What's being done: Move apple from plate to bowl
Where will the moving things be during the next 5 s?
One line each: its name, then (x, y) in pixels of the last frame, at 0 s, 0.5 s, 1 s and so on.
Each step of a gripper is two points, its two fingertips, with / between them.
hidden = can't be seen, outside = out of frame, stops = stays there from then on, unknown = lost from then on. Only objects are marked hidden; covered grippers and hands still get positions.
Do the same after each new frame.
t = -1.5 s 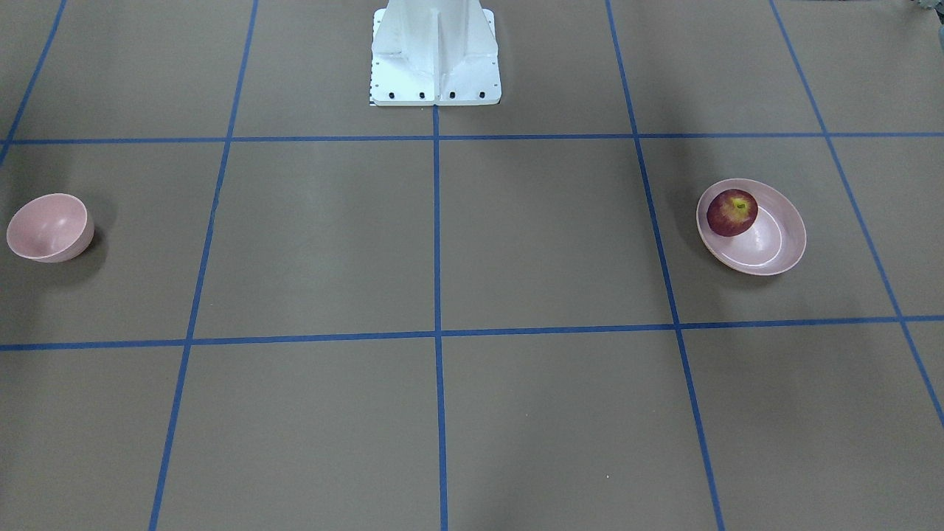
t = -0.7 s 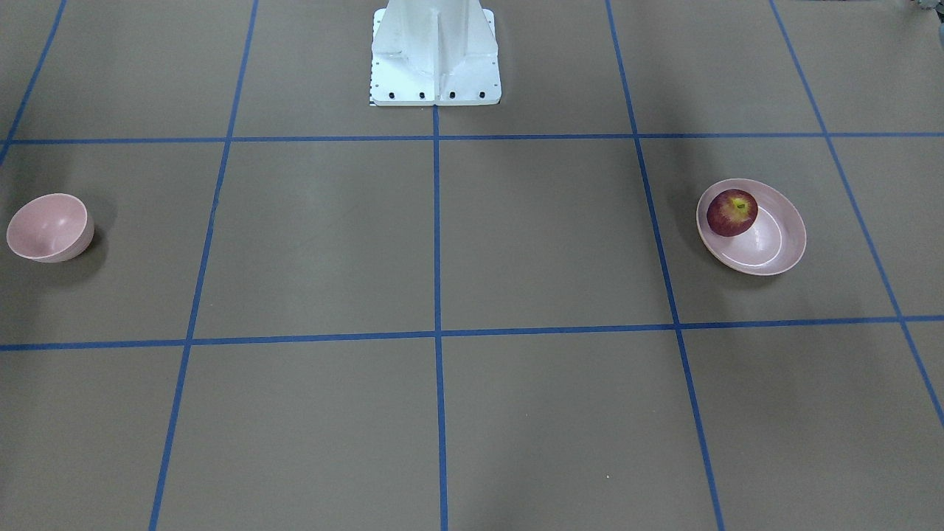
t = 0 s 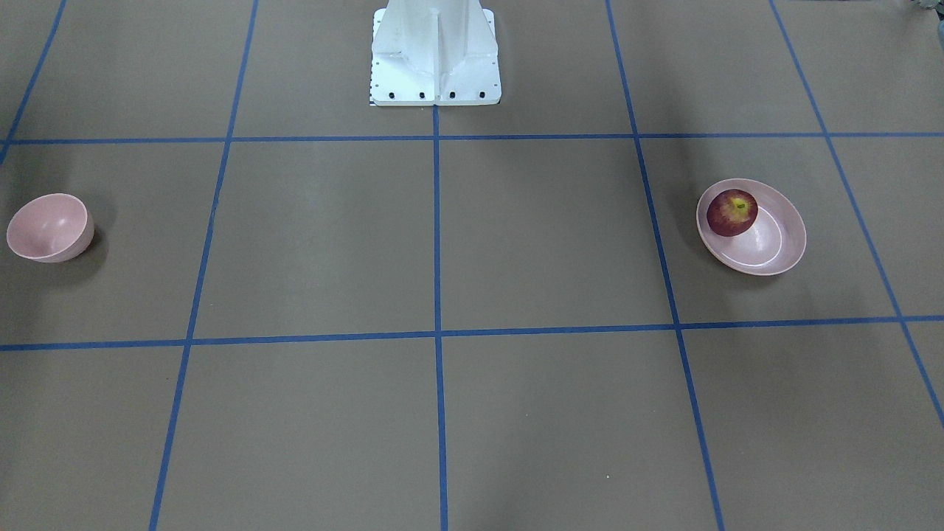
small pink bowl: (50, 229) (50, 229) (50, 229) (50, 229) (50, 229) (50, 229) (53, 215) (56, 201) (65, 210) (74, 220) (124, 229)
robot's left gripper: outside outside outside outside outside outside outside outside (938, 194)/(888, 197) (825, 198)/(776, 204) (776, 203)/(729, 211)
robot's right gripper: outside outside outside (0, 220)/outside (33, 211)/outside (44, 211)/outside (36, 222)/(25, 226) (39, 214)/(37, 215) (33, 222)/(31, 223) (69, 236)/(67, 237) (143, 245)/(141, 245)

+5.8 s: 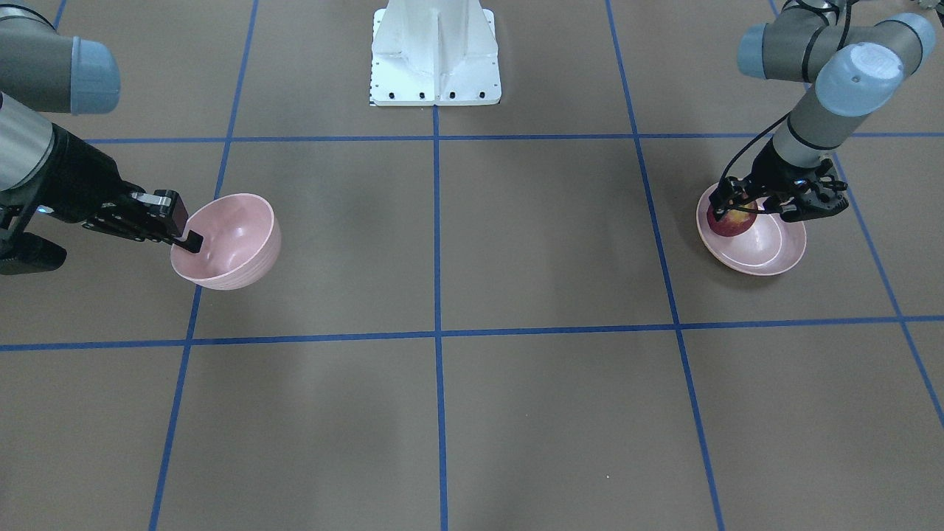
small pink bowl: (226, 242) (255, 243) (285, 244) (316, 245) (356, 261) (397, 279) (424, 291) (428, 291) (435, 287) stops
red apple: (732, 212) (732, 212) (732, 212) (732, 212) (734, 201) (737, 188) (739, 180) (739, 180) (720, 183) (682, 192) (644, 200)
robot's left gripper: (765, 212)/(718, 220) (765, 214)/(718, 222) (759, 213)/(713, 221) (752, 212)/(714, 218) (759, 184)/(717, 191) (766, 178)/(721, 186) (765, 178)/(720, 186) (765, 178)/(720, 186) (756, 180)/(712, 187) (751, 183)/(707, 190) (700, 200)/(655, 209)
robot's right gripper: (198, 247)/(196, 248) (234, 248)/(232, 248) (266, 249)/(264, 249) (294, 250)/(291, 250) (315, 253)/(312, 253) (380, 285)/(378, 285) (393, 297)/(390, 297) (397, 294)/(395, 295) (405, 291)/(402, 291) (414, 292)/(404, 293) (431, 297)/(378, 302)

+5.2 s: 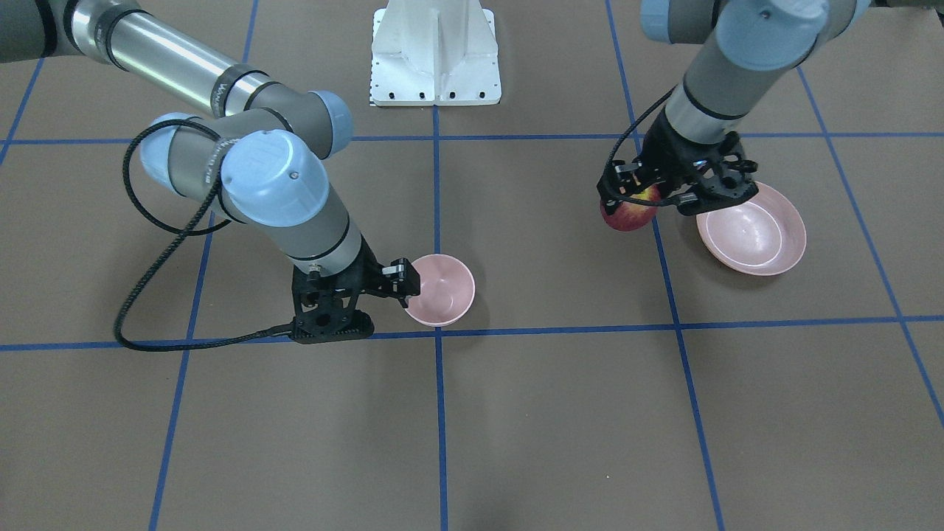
red apple: (628, 204) (533, 228) (441, 253) (436, 267) (433, 279) (435, 288) stops
robot's left gripper: (653, 202)/(609, 211) (538, 203)/(493, 216) (467, 246)/(422, 261) (454, 265)/(411, 281) (455, 275)/(413, 290) (458, 282)/(417, 297) (464, 288)/(413, 305) (537, 283)/(481, 292) (750, 295)/(688, 300) outside outside
robot's right gripper: (401, 304)/(341, 311) (265, 316)/(197, 335) (164, 327)/(93, 343) (122, 340)/(48, 351) (68, 342)/outside (36, 336)/outside (17, 322)/outside outside outside outside outside

